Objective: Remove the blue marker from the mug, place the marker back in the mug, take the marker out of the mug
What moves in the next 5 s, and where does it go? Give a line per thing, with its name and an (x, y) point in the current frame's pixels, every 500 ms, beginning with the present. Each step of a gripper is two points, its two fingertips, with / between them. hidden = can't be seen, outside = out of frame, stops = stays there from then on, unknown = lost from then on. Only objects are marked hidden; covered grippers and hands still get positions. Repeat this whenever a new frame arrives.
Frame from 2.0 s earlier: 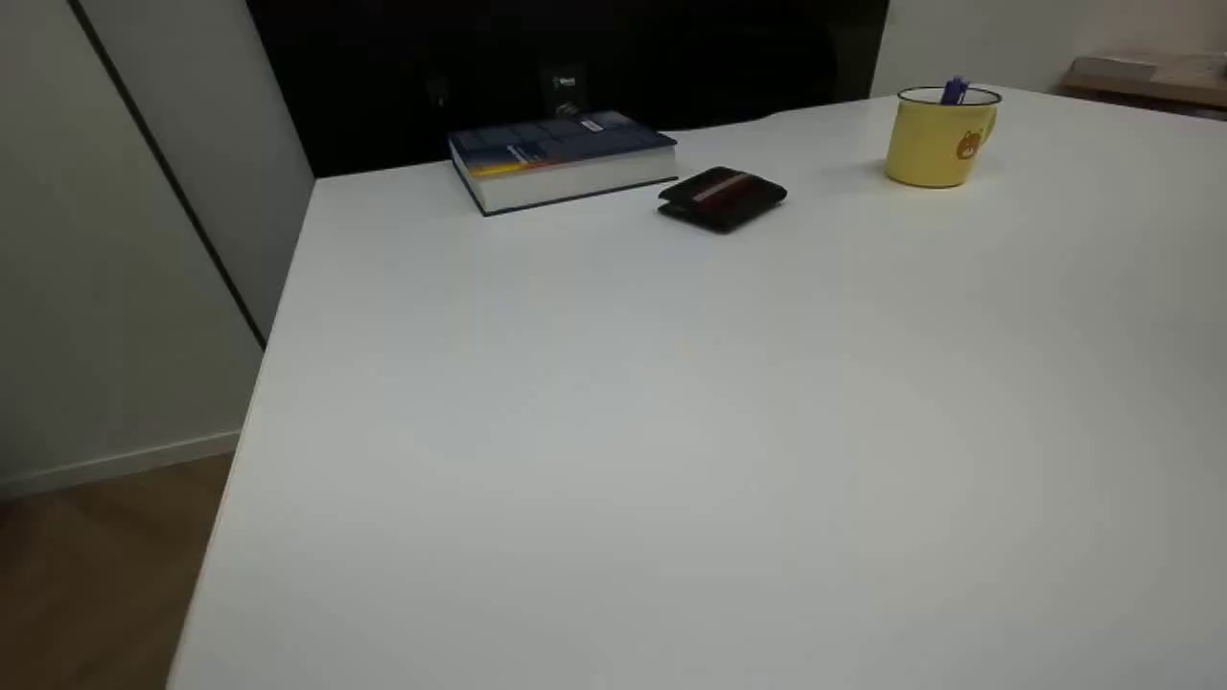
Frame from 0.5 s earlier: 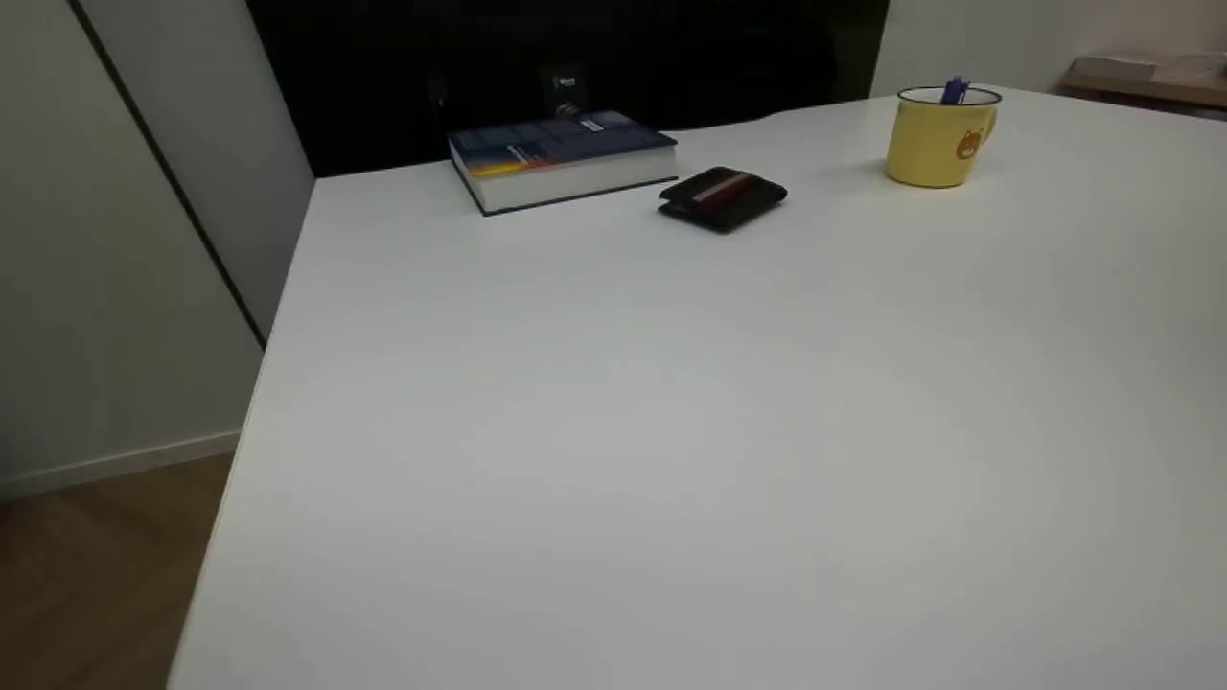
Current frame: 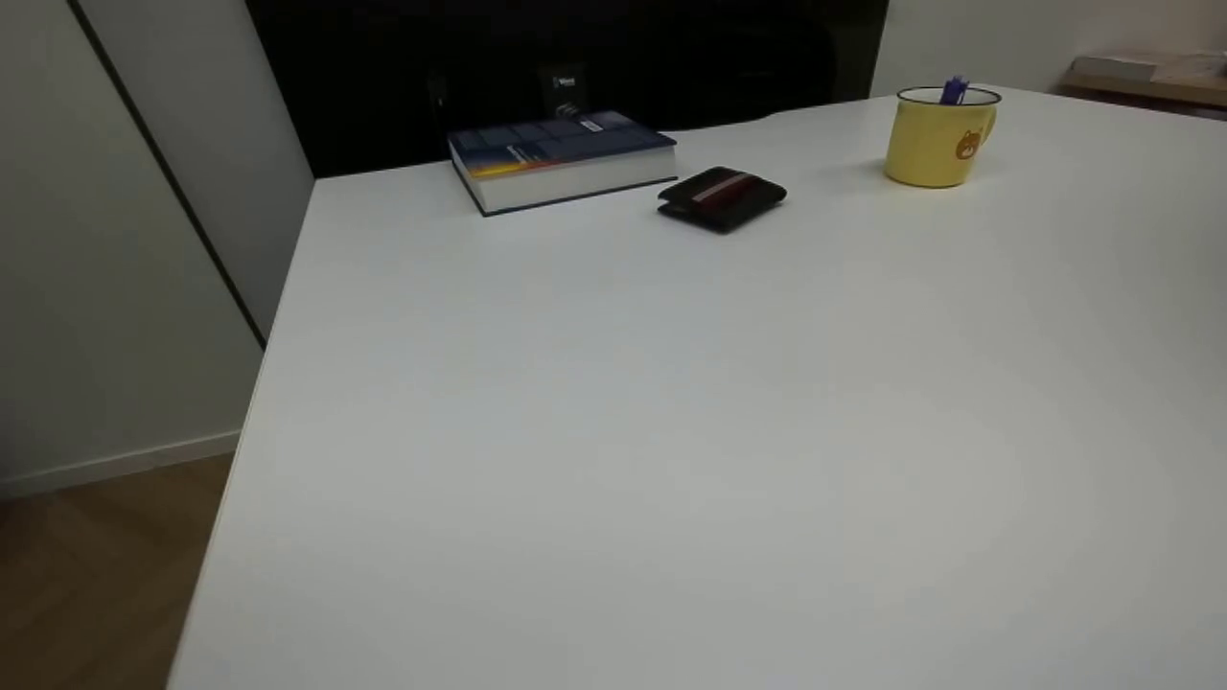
gripper: outside outside outside outside outside outside outside outside outside outside (1079, 35)/(1104, 46)

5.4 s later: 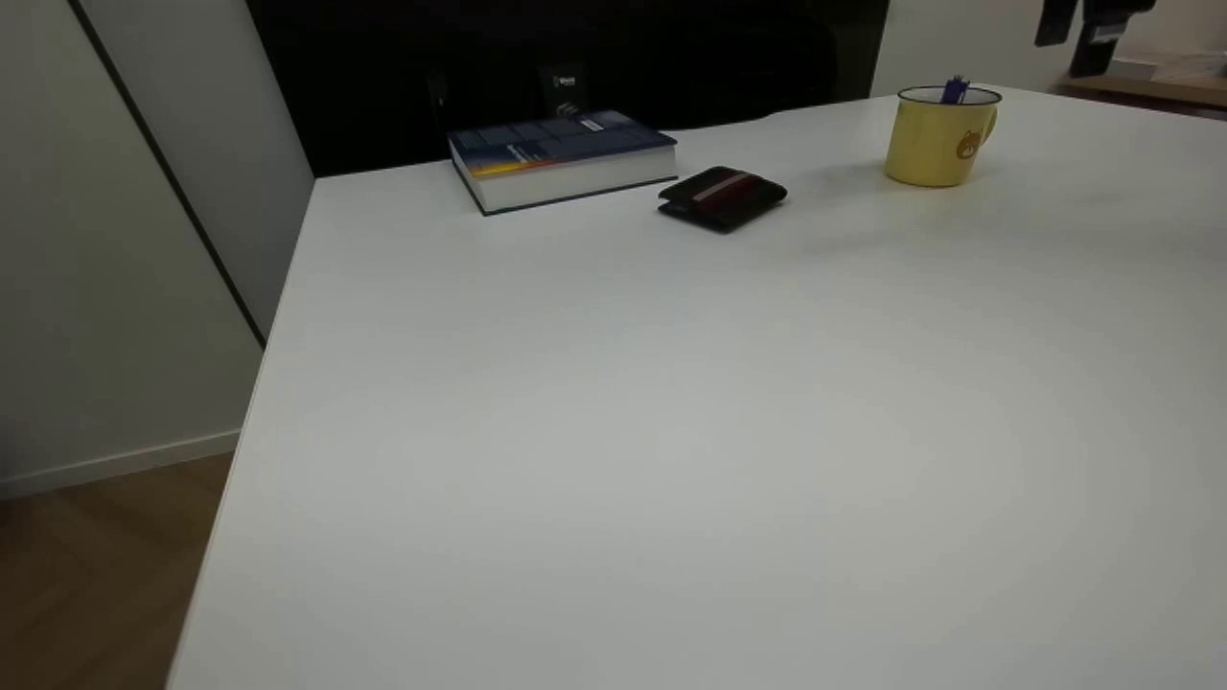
gripper: (1048, 45)/(1082, 77) (1100, 40)/(1112, 86) (1146, 48)/(1147, 98) (1146, 48)/(1148, 99) outside/(1083, 51) outside/(1025, 32) outside/(984, 59) (983, 6)/(958, 75) (981, 7)/(956, 77) outside/(951, 68) outside/(941, 63)

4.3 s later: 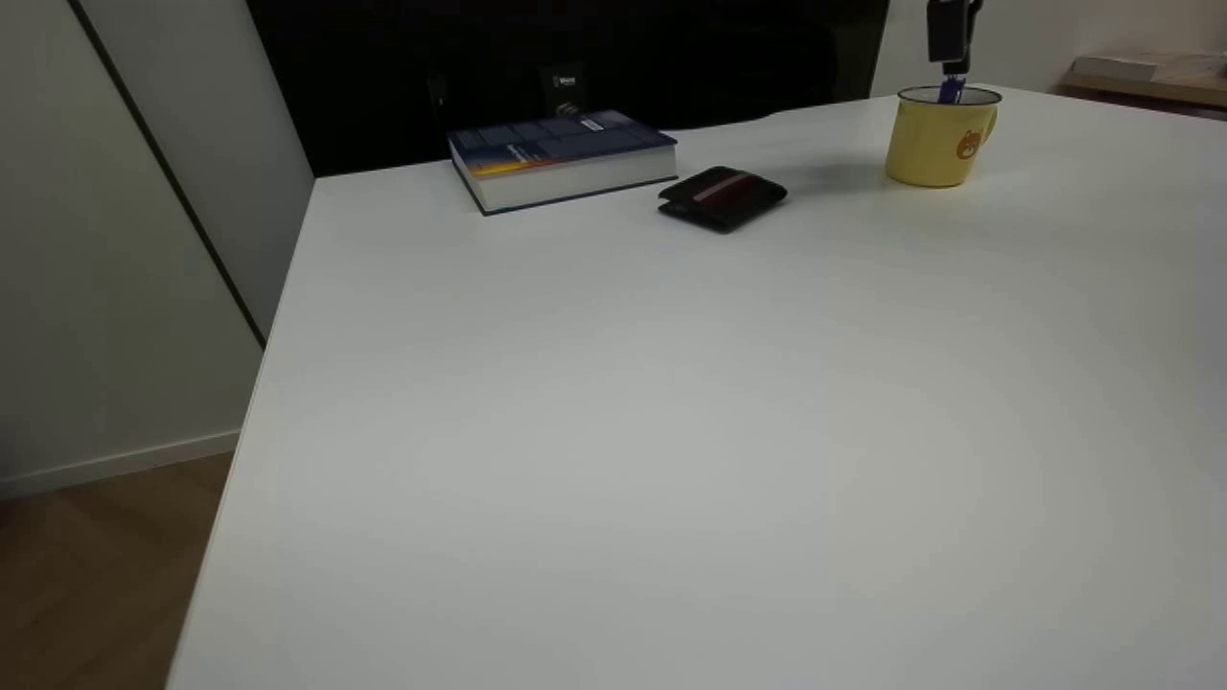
white marker with blue cap: (939, 126) (939, 126) (939, 126) (940, 126) (940, 125) (941, 125) (950, 118) (960, 76) (954, 11) (932, 45) (909, 96)
gripper: outside/(953, 70) outside/(948, 66) outside/(931, 67) (935, 15)/(918, 92) (945, 32)/(929, 107) (945, 56)/(935, 103) (951, 79)/(948, 93) (962, 39)/(957, 54) outside outside (889, 34)/(896, 38)

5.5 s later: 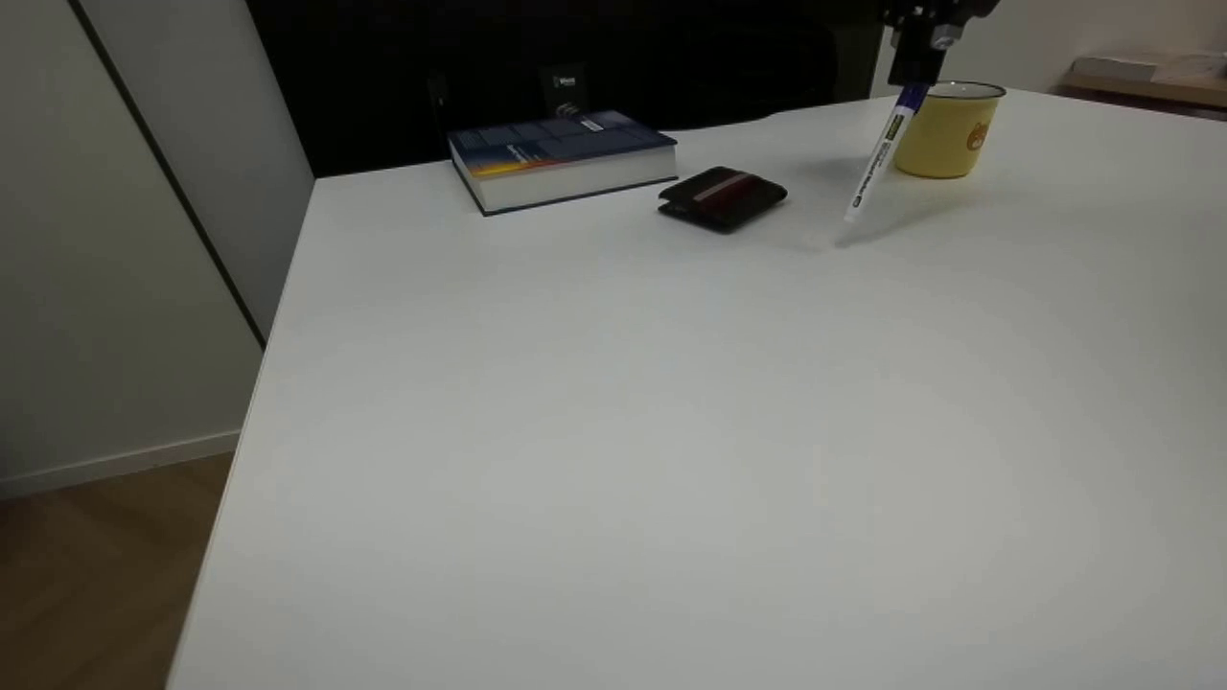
white marker with blue cap: (884, 150) (934, 230) (990, 262) (1048, 269) (1076, 272) stops
gripper: (902, 87)/(919, 87) (955, 124)/(985, 118) (909, 121)/(991, 112) (863, 111)/(937, 132) (914, 139)/(998, 170) (958, 151)/(1065, 184) (984, 172)/(1110, 205) (1023, 191)/(1163, 215) (1028, 189)/(1168, 212) (1034, 209)/(1177, 231) (1034, 234)/(1172, 255)

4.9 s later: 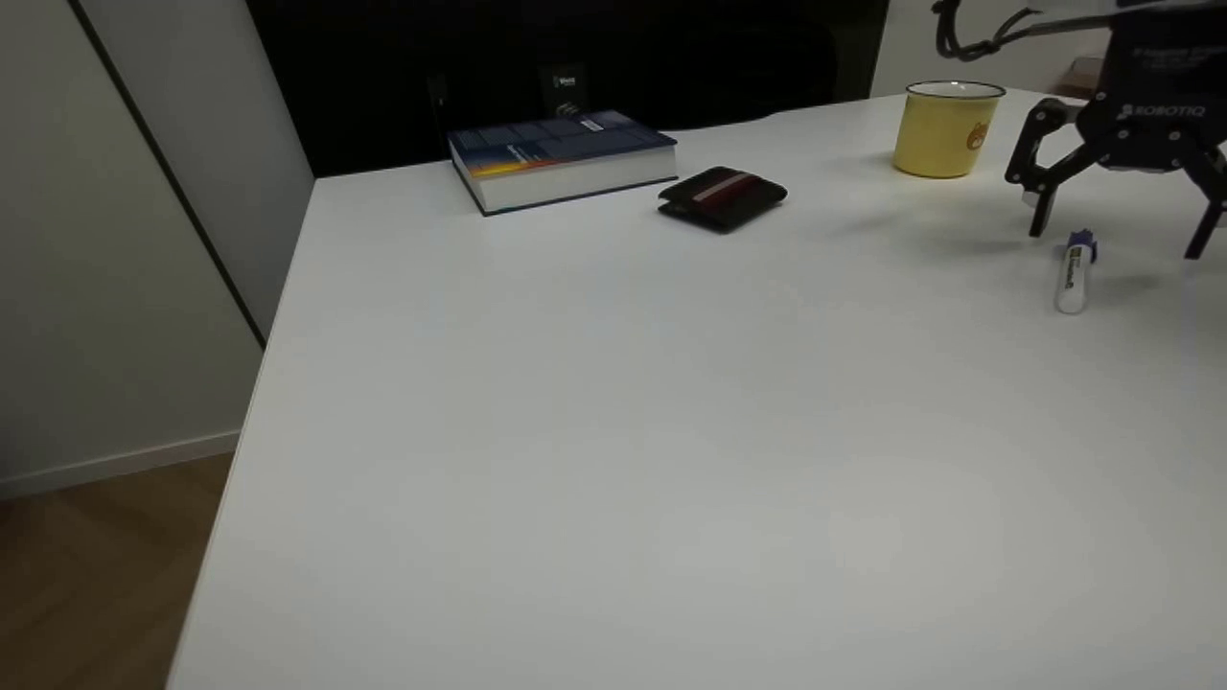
white marker with blue cap: (1076, 272) (1075, 272) (1072, 268) (1068, 234) (1065, 177) (1083, 117) (1104, 57) (1077, 34) (1050, 10) (1030, 9) (1009, 22)
gripper: (1039, 235)/(1180, 256) (1033, 244)/(1126, 261) (1062, 245)/(1094, 252) (1067, 217)/(1098, 222) (1060, 160)/(1091, 161) (1077, 88)/(1109, 84) (1096, 11)/(1129, 4) outside outside outside outside

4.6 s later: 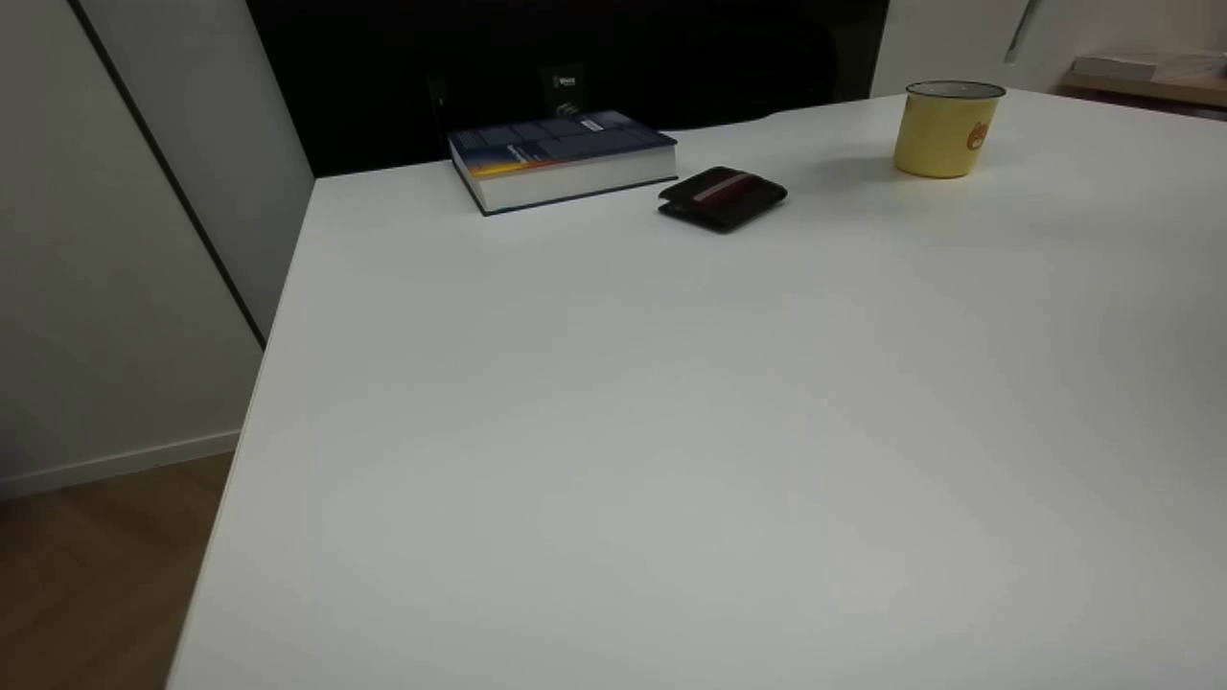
white marker with blue cap: (1028, 12) (1004, 24) (985, 41) (972, 68) (962, 98) stops
gripper: outside outside outside outside outside (962, 2)/(1042, 21) (956, 46)/(1033, 65) (976, 71)/(1030, 83) (993, 79)/(1015, 84) (971, 76)/(1031, 89) (956, 80)/(1016, 92)

